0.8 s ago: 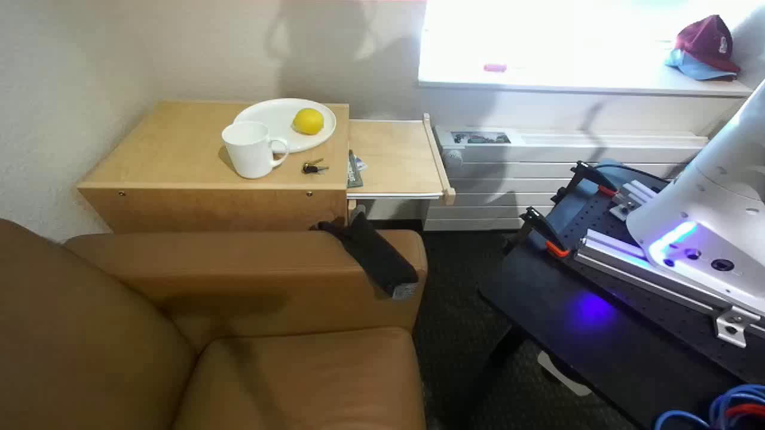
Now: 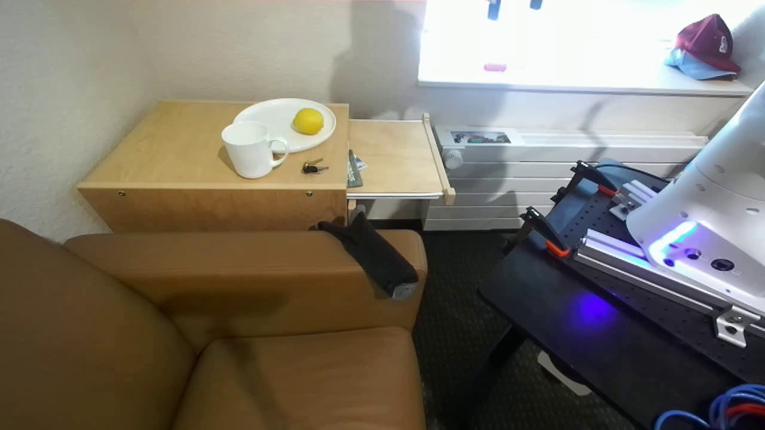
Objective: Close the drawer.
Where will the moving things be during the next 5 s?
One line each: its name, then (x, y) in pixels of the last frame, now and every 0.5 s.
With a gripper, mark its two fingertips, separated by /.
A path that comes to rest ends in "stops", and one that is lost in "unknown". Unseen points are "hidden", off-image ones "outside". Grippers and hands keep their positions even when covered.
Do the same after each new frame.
light wooden drawer: (394, 159) (394, 159) (394, 159) (394, 159) (394, 159) (394, 159) (393, 159) (387, 159) (383, 159) (382, 159) (375, 159)
gripper: (531, 7)/(493, 18) (541, 20)/(502, 30) (527, 86)/(487, 96) (520, 123)/(483, 130) (517, 129)/(481, 137) (497, 150)/(464, 155) (480, 163)/(448, 160) (465, 164)/(435, 158) (457, 166)/(425, 159) (466, 164)/(436, 158) (449, 180)/(422, 171)

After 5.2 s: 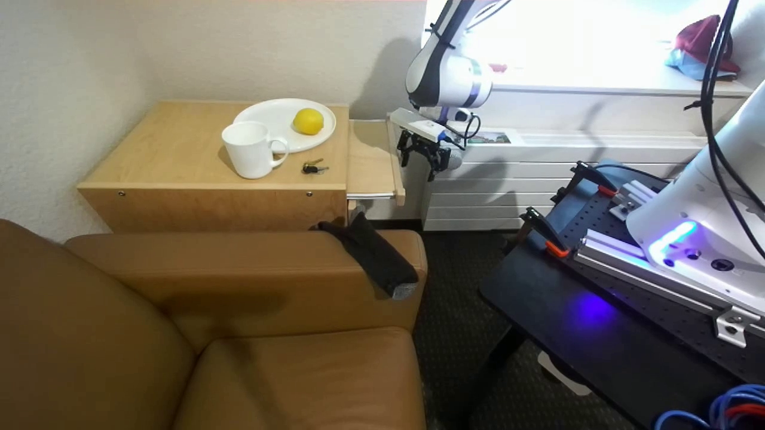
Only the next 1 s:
light wooden drawer: (368, 159) (353, 159) (345, 159)
gripper: (431, 180)/(406, 167) (400, 178)/(376, 162) (394, 188)/(369, 174)

